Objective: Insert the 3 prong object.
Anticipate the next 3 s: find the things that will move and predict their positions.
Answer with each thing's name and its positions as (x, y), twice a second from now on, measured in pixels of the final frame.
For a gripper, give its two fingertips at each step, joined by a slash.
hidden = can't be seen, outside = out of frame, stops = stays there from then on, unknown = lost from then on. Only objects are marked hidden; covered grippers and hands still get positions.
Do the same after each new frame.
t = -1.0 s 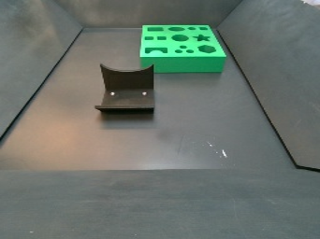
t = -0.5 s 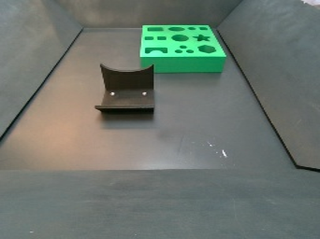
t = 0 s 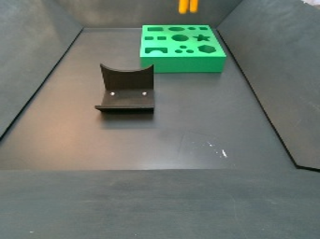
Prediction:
orange three-prong peg: (189, 0) (196, 11) (195, 23) (193, 25) (193, 28) (193, 30) (191, 39)
robot gripper: outside (183, 10)/(211, 9) (182, 22)/(210, 22) (179, 25)/(208, 25) (179, 28)/(208, 29) (179, 31)/(208, 32) (177, 39)/(205, 42)

